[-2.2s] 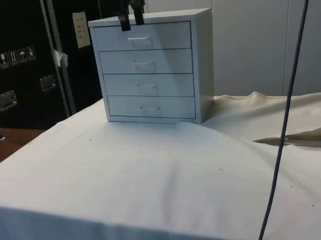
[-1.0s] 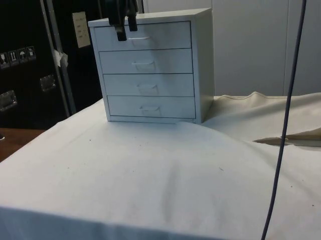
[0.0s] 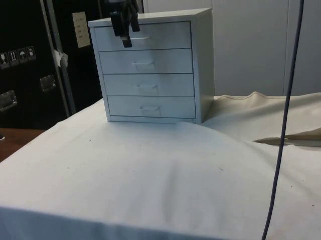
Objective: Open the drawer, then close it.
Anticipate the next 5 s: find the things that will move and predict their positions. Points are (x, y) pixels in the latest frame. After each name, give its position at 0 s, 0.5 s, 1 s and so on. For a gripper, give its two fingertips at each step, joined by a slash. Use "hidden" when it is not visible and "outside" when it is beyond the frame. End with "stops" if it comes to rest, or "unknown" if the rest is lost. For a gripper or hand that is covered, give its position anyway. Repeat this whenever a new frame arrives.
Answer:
white metal drawer with handle: (144, 37) (144, 37) (144, 37) (144, 37) (143, 38) (141, 39) (140, 38) (138, 38) (135, 40) (133, 42) (131, 44)
black robot gripper: (128, 46)/(136, 31) (132, 50)/(139, 32) (132, 53)/(139, 34) (133, 54)/(139, 37) (135, 51)/(138, 42) (136, 48)/(137, 45) (133, 47)/(134, 44) (130, 47)/(131, 45) (125, 50)/(126, 47) (121, 53)/(122, 51) (116, 57)/(118, 54)

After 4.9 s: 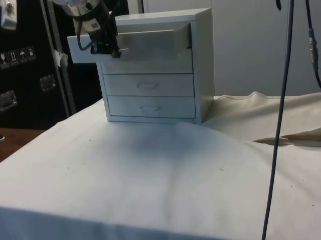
white metal drawer with handle: (131, 43) (131, 44) (130, 44) (130, 44) (131, 50) (132, 55) stops
black robot gripper: (117, 56)/(118, 54) (115, 60)/(117, 52) (112, 64)/(117, 49) (110, 67)/(116, 47) (102, 74)/(111, 44) (99, 79)/(108, 48) (100, 83)/(110, 52) (104, 86)/(115, 56) (105, 91)/(115, 62) (106, 95)/(115, 67) (109, 90)/(115, 75)

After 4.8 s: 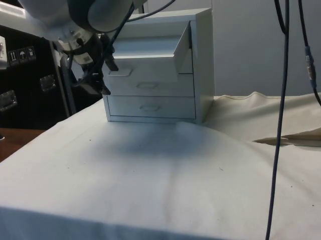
white metal drawer with handle: (132, 55) (132, 55) (132, 55) (132, 55) (132, 51) (133, 47) (135, 44) (137, 41) (140, 38) (144, 37) (144, 37)
black robot gripper: (107, 94)/(115, 70) (112, 84)/(113, 82) (115, 75)/(117, 73) (116, 69)/(118, 67) (117, 61)/(118, 58) (119, 53)/(121, 51) (125, 48)/(126, 46) (128, 43)/(129, 41) (132, 40)/(134, 37) (136, 37)/(138, 34) (134, 37)/(135, 34)

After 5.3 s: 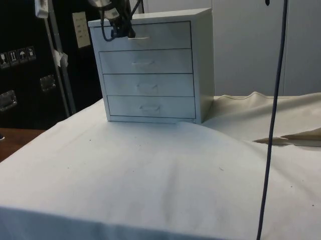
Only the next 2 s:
black robot gripper: (132, 37)/(133, 34) (124, 39)/(126, 37) (119, 46)/(121, 44) (114, 54)/(116, 52) (109, 61)/(111, 58)

